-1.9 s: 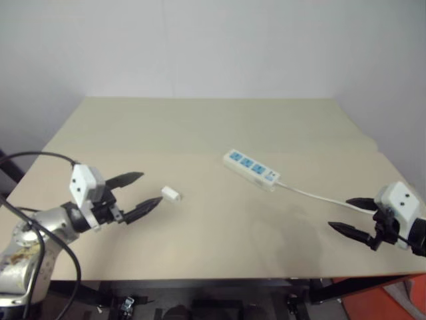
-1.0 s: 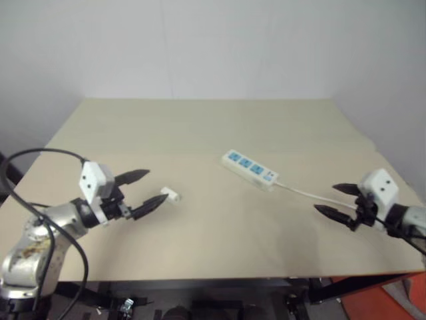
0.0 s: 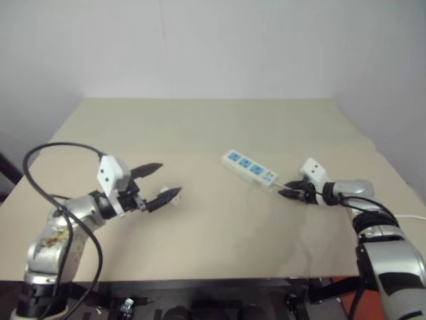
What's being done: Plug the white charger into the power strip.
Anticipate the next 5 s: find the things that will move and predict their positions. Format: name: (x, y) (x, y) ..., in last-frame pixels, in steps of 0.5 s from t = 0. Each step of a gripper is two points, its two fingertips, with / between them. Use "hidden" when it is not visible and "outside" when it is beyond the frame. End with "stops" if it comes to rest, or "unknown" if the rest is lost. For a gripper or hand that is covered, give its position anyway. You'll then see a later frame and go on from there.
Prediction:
white power strip with blue sockets: (251, 169) (252, 184) (255, 192) (256, 193) (256, 193) (256, 193) (255, 192) (239, 210) (226, 223) (224, 221) (222, 219)
left gripper: (163, 164)/(182, 187) (166, 166)/(184, 190) (169, 166)/(187, 191) (170, 167)/(187, 191) (169, 167)/(187, 191) (169, 167)/(186, 191) (169, 167)/(186, 191) (171, 157)/(178, 186) (172, 159)/(161, 189) (174, 184)/(144, 205) (178, 188)/(157, 209)
right gripper: (284, 185)/(278, 192) (287, 204)/(283, 209) (293, 199)/(284, 212) (292, 192)/(277, 208) (286, 193)/(271, 208) (282, 198)/(265, 213) (280, 198)/(264, 212) (265, 205)/(257, 227) (252, 212)/(251, 238) (249, 211)/(248, 236) (248, 210)/(246, 235)

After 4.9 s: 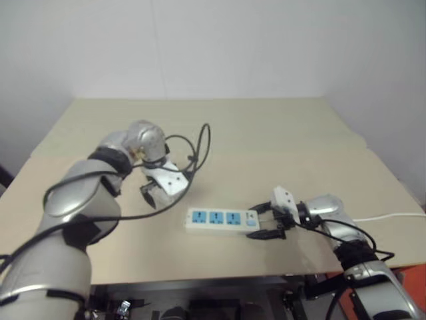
white charger: (164, 197) (164, 197) hidden (184, 193) (192, 186) (196, 186) (201, 185) (208, 191) (213, 195) (220, 201) (220, 201)
white power strip with blue sockets: (222, 219) (222, 219) (222, 219) (222, 219) (220, 218) (215, 214) (209, 210) stops
left gripper: (178, 188)/(156, 209) (176, 190)/(160, 211) (174, 194)/(164, 208) (183, 193)/(178, 203) (198, 182)/(194, 192) (203, 179)/(201, 189) (208, 175)/(209, 185) (216, 180)/(217, 190) (220, 185)/(222, 194) (228, 191)/(229, 200) (228, 191)/(229, 200)
right gripper: (248, 210)/(246, 235) (248, 210)/(245, 235) (248, 210)/(245, 235) (248, 210)/(245, 235) (246, 208)/(243, 233) (241, 204)/(237, 229) (236, 200)/(232, 224) stops

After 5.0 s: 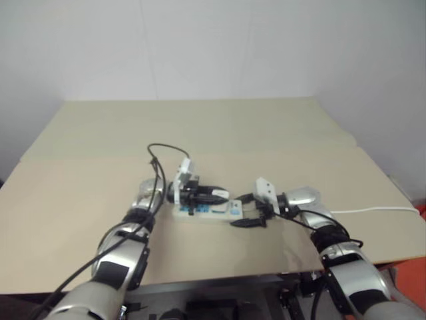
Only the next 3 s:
white charger: (220, 201) (219, 203) (218, 206) (218, 207) (218, 207) (223, 209) (229, 211)
white power strip with blue sockets: (208, 210) (207, 210) (207, 211) (207, 211) (207, 211) (212, 213) (217, 213)
left gripper: (228, 191)/(229, 200) (226, 193)/(228, 203) (225, 195)/(227, 206) (221, 194)/(221, 212) (208, 185)/(206, 212) (158, 169)/(159, 195) (114, 179)/(116, 210)
right gripper: (234, 199)/(230, 223) (234, 200)/(230, 224) (234, 200)/(229, 224) (233, 200)/(229, 225) (233, 201)/(229, 226) (240, 204)/(236, 233) (301, 197)/(304, 226)

